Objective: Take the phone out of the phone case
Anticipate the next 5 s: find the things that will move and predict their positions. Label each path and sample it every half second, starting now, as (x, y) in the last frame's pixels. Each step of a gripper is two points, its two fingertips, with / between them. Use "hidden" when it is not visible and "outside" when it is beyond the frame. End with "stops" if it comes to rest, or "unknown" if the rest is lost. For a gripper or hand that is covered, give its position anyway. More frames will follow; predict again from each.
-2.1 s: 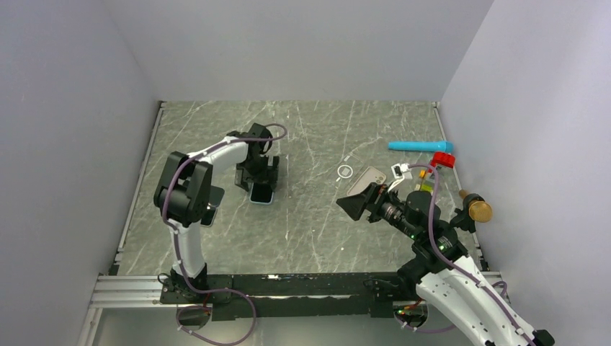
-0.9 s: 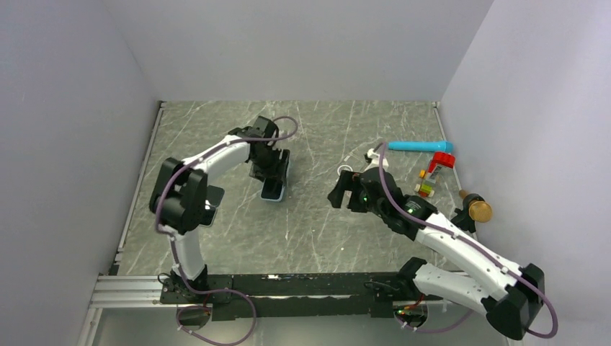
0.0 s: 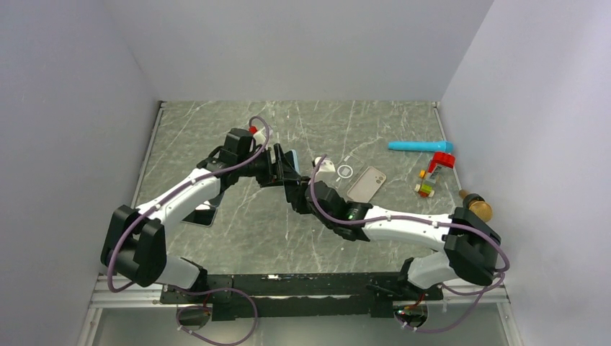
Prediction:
black phone: (291, 172) (299, 173) (302, 174) (300, 180) (300, 184) (298, 187) (293, 191) (287, 188) (287, 178) (292, 183) (296, 176)
light blue phone case: (292, 172) (299, 173) (302, 174) (300, 180) (300, 184) (298, 187) (293, 191) (287, 188) (287, 178) (292, 183) (296, 176)
robot's left gripper: (286, 182)/(299, 178) (284, 165)/(300, 164) (293, 161)/(299, 164) (302, 161)/(302, 162) (302, 170)/(302, 170) (304, 171)/(303, 171) (299, 175)/(298, 175) (301, 170)/(300, 169) (302, 156)/(301, 155) (304, 159)/(304, 159) (295, 146)/(294, 145)
robot's right gripper: (290, 194)/(294, 194) (305, 201)/(307, 201) (300, 194)/(301, 194) (296, 197)/(299, 195) (306, 204)/(311, 199) (305, 214)/(306, 212) (300, 222)/(301, 219) (295, 224)/(294, 220) (296, 207)/(297, 203) (322, 178)/(323, 178) (296, 221)/(299, 210)

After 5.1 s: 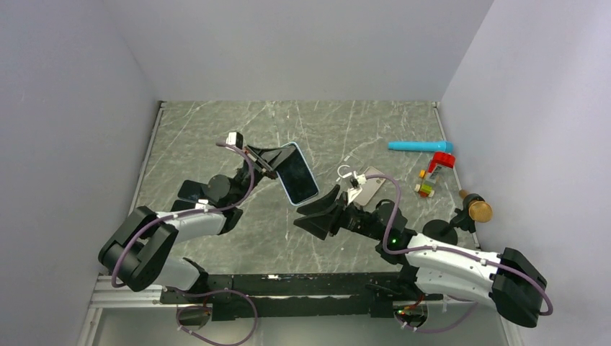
black phone: (297, 174) (299, 174) (300, 173) (296, 172) (289, 178) (277, 186) (268, 188) (267, 194) (273, 204) (275, 199) (273, 199)
light blue phone case: (297, 174) (299, 174) (300, 173) (296, 172) (290, 178) (278, 186) (268, 188) (267, 194) (273, 204) (275, 199) (273, 199)
robot's left gripper: (296, 147)/(295, 146) (298, 148)/(297, 147) (297, 146)/(296, 145) (293, 143)/(292, 142) (287, 153)/(285, 153) (278, 154)/(277, 154) (270, 166)/(270, 166) (274, 168)/(274, 168) (288, 181)/(287, 181) (288, 173)/(287, 173) (287, 174)/(286, 174)
robot's right gripper: (294, 220)/(297, 209) (296, 206)/(298, 201) (295, 203)/(298, 198) (294, 201)/(296, 197) (285, 192)/(285, 191) (299, 201)/(304, 200) (296, 213)/(298, 210) (284, 220)/(285, 217) (287, 215)/(289, 211) (291, 224)/(291, 220) (292, 226)/(291, 219)

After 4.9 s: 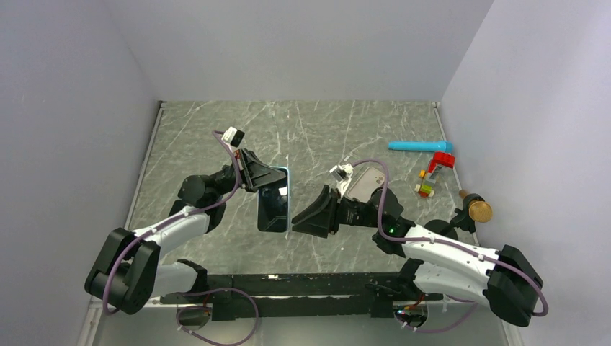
black phone: (273, 199) (274, 202) (274, 204) (277, 201) (286, 185) (294, 177) stops
light blue phone case: (273, 199) (274, 202) (274, 204) (277, 201) (286, 185) (294, 177) stops
robot's left gripper: (287, 174)/(286, 173) (289, 177)/(288, 176) (289, 178)/(288, 177) (291, 176)/(290, 175) (288, 187)/(291, 181) (269, 191)/(274, 190) (274, 199)/(273, 193) (276, 201)/(274, 195) (278, 201)/(276, 194) (282, 198)/(282, 192) (283, 194)/(283, 192)
robot's right gripper: (292, 226)/(292, 220) (288, 226)/(288, 221) (279, 232)/(279, 226) (276, 223)/(276, 222) (280, 208)/(280, 207) (289, 198)/(289, 198) (289, 196)/(289, 196) (288, 197)/(288, 196) stops

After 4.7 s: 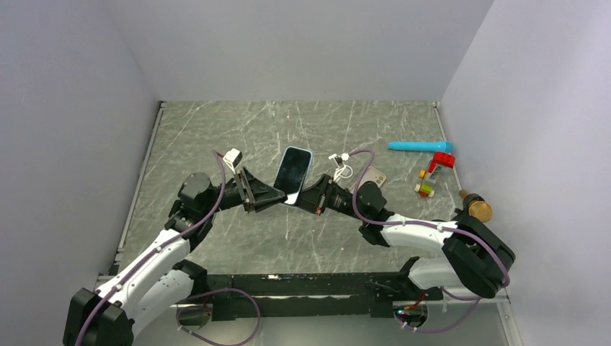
black phone: (292, 176) (294, 174) (296, 172) (296, 172) (291, 176) (288, 177) (274, 176) (243, 169) (218, 170) stops
light blue phone case: (292, 176) (294, 174) (296, 173) (296, 173) (291, 176) (295, 174) (308, 173) (321, 176) stops
robot's left gripper: (283, 196)/(284, 192) (283, 192)/(284, 191) (281, 183)/(281, 182) (285, 181)/(285, 179) (288, 184)/(289, 182) (289, 185)/(289, 184) (281, 185)/(282, 185) (243, 175)/(244, 174) (220, 168)/(220, 168) (219, 171)/(221, 162) (211, 170)/(218, 146)
robot's right gripper: (285, 199)/(285, 199) (284, 198)/(285, 197) (289, 193)/(289, 193) (289, 192)/(290, 191) (286, 199)/(286, 198) (286, 197)/(288, 197) (309, 195)/(311, 196) (319, 196)/(321, 196) stops

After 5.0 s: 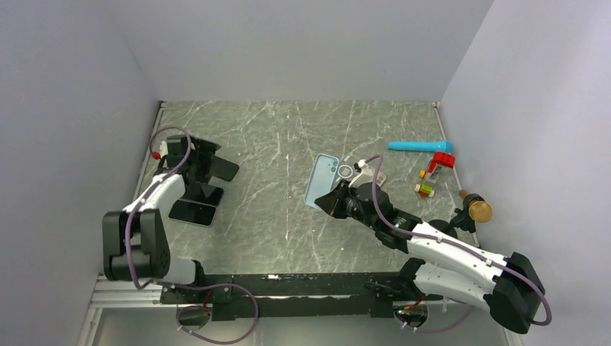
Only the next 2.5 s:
light blue phone case: (322, 182) (330, 169) (324, 155) stops
robot's left gripper: (212, 171)/(219, 147) (219, 137)/(238, 123) (225, 142)/(244, 131) (225, 142)/(243, 131) (225, 142)/(243, 131) (247, 142)/(269, 145)
robot's right gripper: (318, 200)/(319, 200) (322, 184)/(323, 185) (315, 166)/(317, 168) (312, 162)/(319, 171) (309, 173)/(321, 183) (348, 177)/(370, 179)

